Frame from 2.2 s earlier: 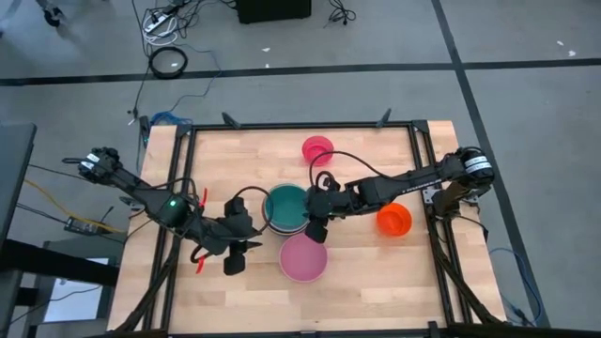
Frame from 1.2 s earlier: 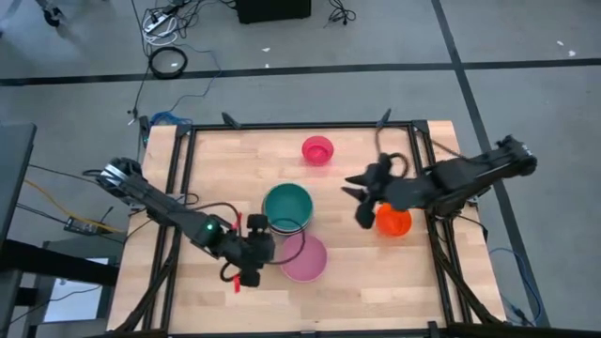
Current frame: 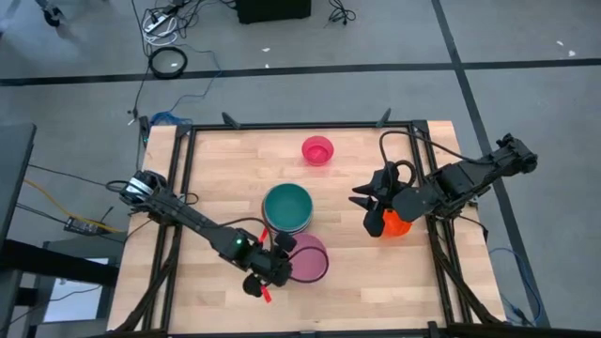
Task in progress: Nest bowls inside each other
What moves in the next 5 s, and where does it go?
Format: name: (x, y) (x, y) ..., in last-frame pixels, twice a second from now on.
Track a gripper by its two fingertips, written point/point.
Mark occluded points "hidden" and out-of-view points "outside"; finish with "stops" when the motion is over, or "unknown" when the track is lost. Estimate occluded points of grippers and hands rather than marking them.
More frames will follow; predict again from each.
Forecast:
light pink bowl: (303, 257) (303, 257) (302, 255) (300, 251) (302, 239) (290, 196) (286, 191) (285, 196) stops
robot's left gripper: (289, 264)/(284, 271) (288, 267)/(283, 274) (289, 267)/(287, 271) (288, 271)/(288, 271) (291, 261)/(291, 261) (281, 219)/(281, 219) (278, 212)/(278, 212) (278, 212)/(276, 217) (279, 209)/(278, 217) (266, 223)/(266, 232) (253, 224)/(253, 233)
robot's right gripper: (350, 198)/(353, 191) (351, 199)/(353, 192) (351, 200)/(354, 192) (351, 200)/(354, 192) (351, 197)/(354, 190) (351, 197)/(354, 190) (351, 198)/(354, 191) (352, 199)/(354, 192) (343, 176)/(347, 170) (321, 152)/(324, 147) (317, 163)/(318, 159)

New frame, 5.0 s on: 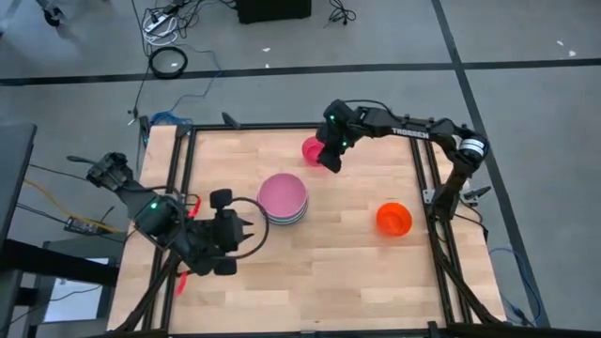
magenta bowl: (317, 150) (317, 150) (317, 147) (317, 143) (310, 155) (293, 183) (286, 186) (283, 192) stops
robot's right gripper: (317, 163)/(318, 159) (321, 166)/(321, 161) (321, 166)/(321, 162) (321, 165)/(321, 165) (311, 168)/(311, 168) (295, 200)/(295, 200) (289, 202)/(289, 202) (310, 209)/(310, 203) (378, 222)/(381, 215) (387, 233)/(390, 226) (384, 236)/(387, 230)

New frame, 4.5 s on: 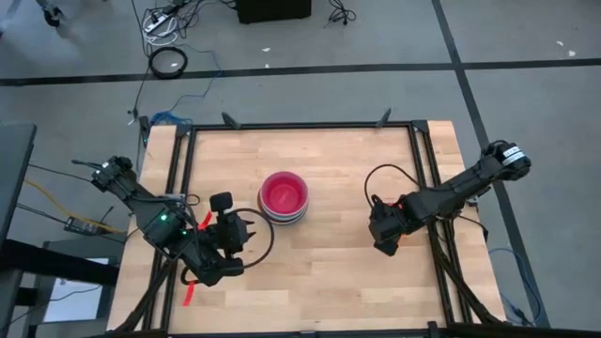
orange bowl: (393, 220) (392, 219) (387, 213) (331, 181) (302, 180) (286, 187) (284, 193) stops
robot's left gripper: (254, 223)/(255, 232) (254, 223)/(255, 232) (254, 223)/(255, 232) (254, 221)/(256, 230) (254, 221)/(256, 230) (254, 221)/(256, 230) (254, 221)/(256, 229) (250, 223)/(250, 231) (238, 213)/(236, 224) (203, 183)/(201, 192) (210, 186)/(210, 194)
robot's right gripper: (387, 233)/(390, 226) (384, 236)/(387, 230) (383, 232)/(383, 232) (327, 193)/(327, 193) (295, 198)/(295, 198) (289, 204)/(289, 203) (292, 205)/(293, 198) (314, 218)/(314, 210) (357, 221)/(353, 210) (383, 179)/(380, 168) (379, 188)/(377, 180)

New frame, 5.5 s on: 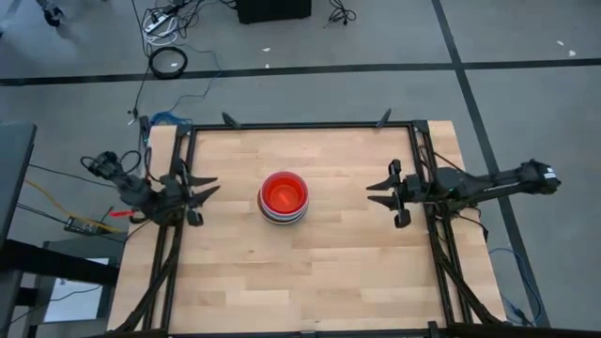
robot's left gripper: (217, 180)/(219, 187) (224, 184)/(227, 191) (222, 179)/(225, 185) (224, 171)/(227, 177) (232, 176)/(234, 182) (236, 180)/(237, 186) (234, 175)/(236, 181) stops
robot's right gripper: (368, 196)/(367, 188) (367, 199)/(366, 192) (367, 196)/(367, 189) (367, 195)/(365, 188) (367, 189)/(366, 183) (367, 184)/(366, 178) (376, 193)/(373, 186) (396, 177)/(393, 169) (433, 175)/(430, 166) (421, 183)/(419, 175) (386, 193)/(384, 186)

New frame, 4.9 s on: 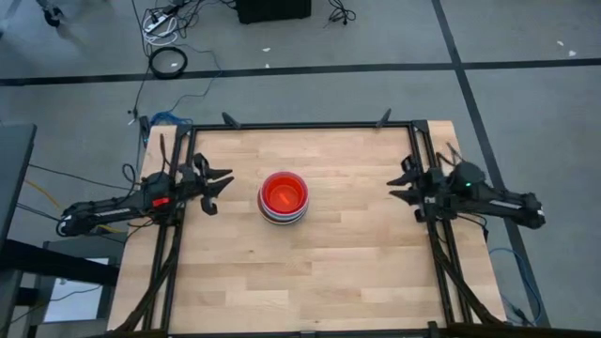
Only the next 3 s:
robot's right gripper: (390, 190)/(388, 183) (380, 195)/(379, 188) (375, 193)/(375, 186) stops

